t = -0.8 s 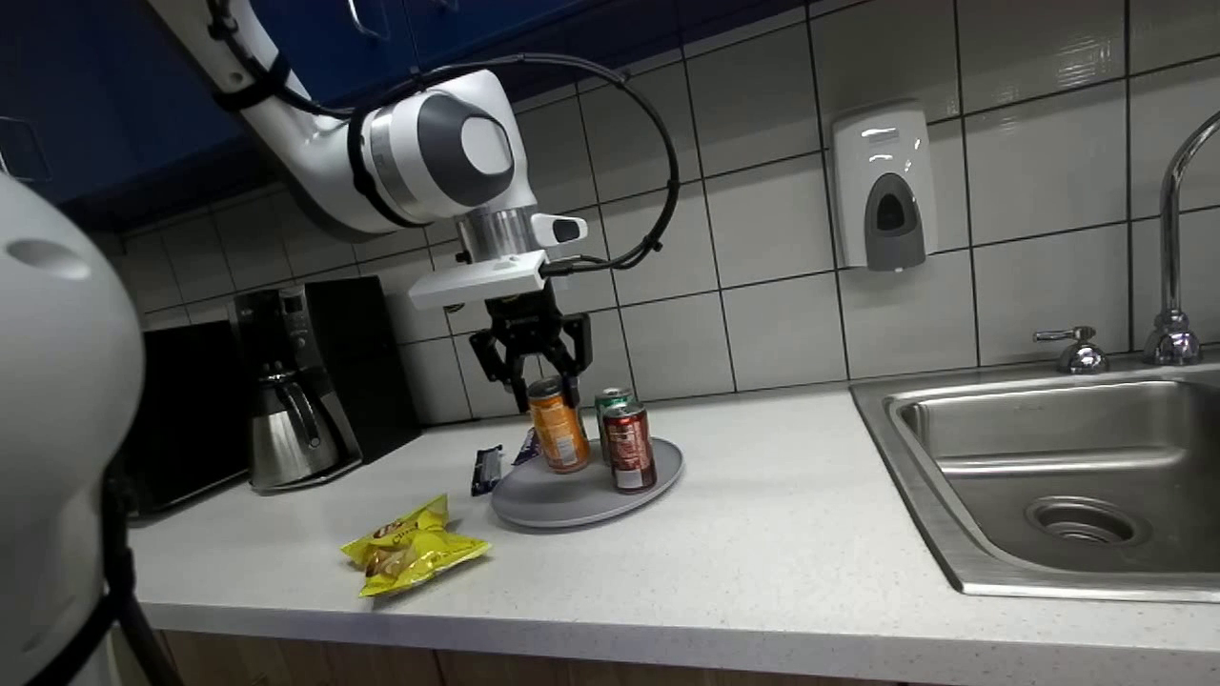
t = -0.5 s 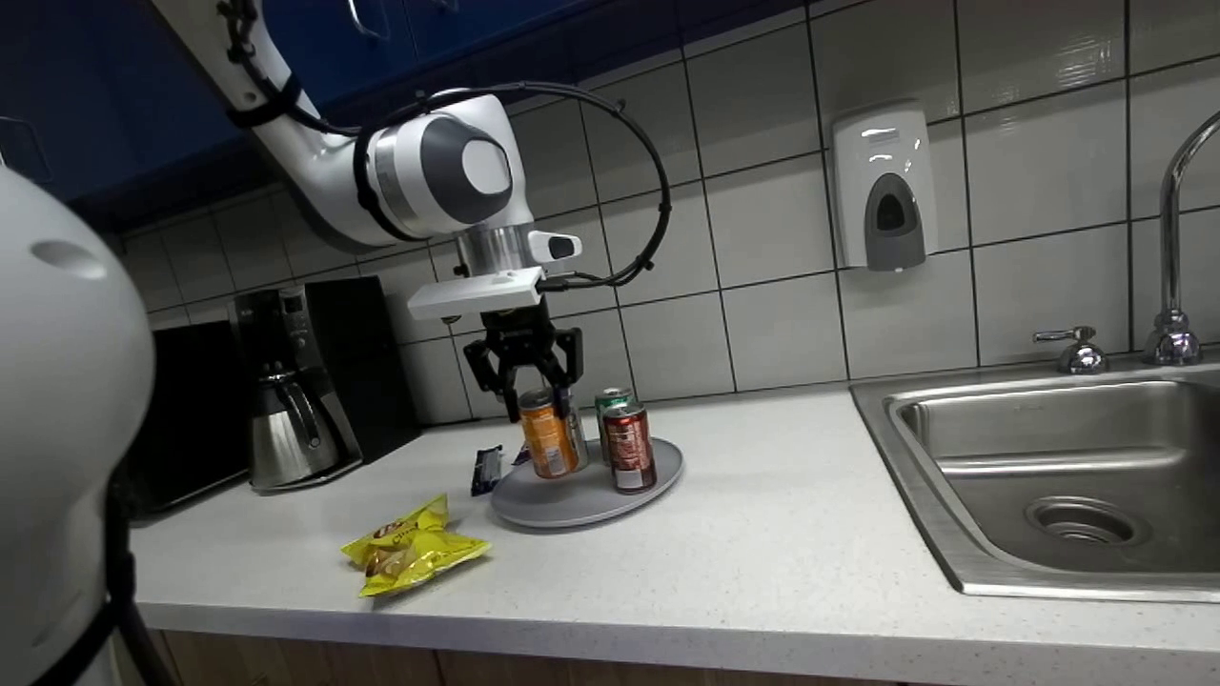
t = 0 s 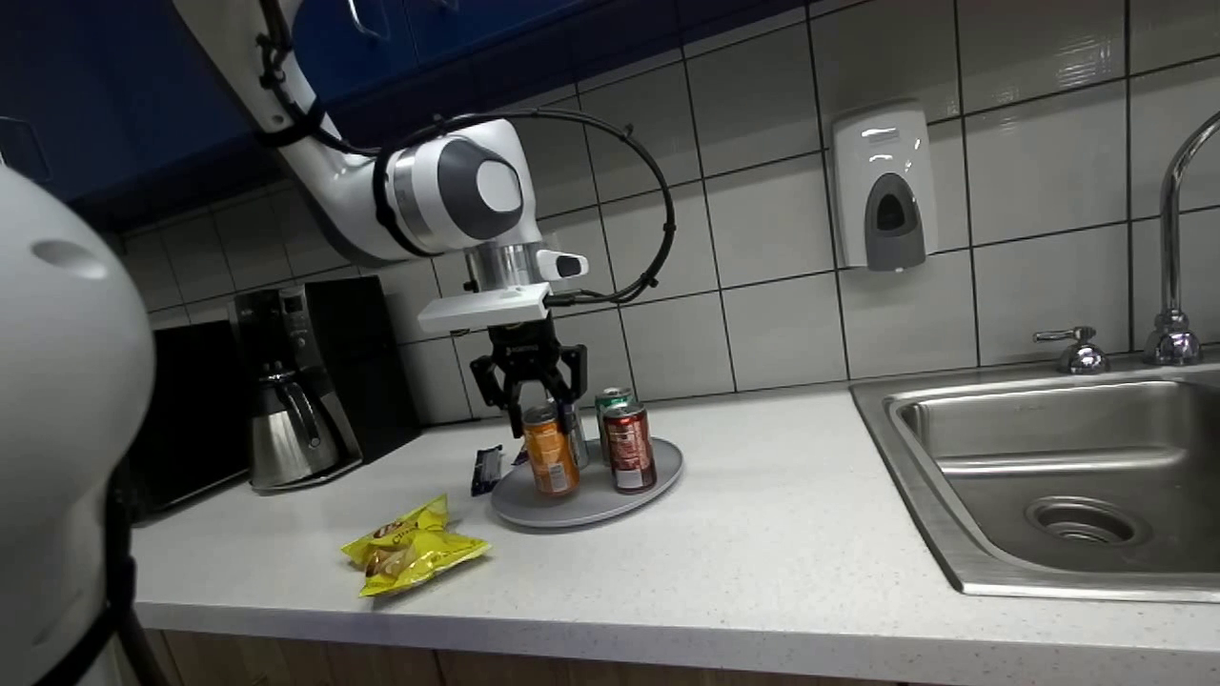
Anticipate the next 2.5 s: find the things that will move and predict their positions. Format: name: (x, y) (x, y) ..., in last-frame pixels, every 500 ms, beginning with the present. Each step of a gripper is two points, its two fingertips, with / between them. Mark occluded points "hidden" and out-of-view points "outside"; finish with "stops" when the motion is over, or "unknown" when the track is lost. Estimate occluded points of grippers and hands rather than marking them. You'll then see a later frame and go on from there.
gripper: (565, 431)/(522, 435) (566, 437)/(522, 440) (573, 421)/(509, 427) (567, 393)/(502, 401) (555, 382)/(487, 396) (530, 374)/(459, 390)

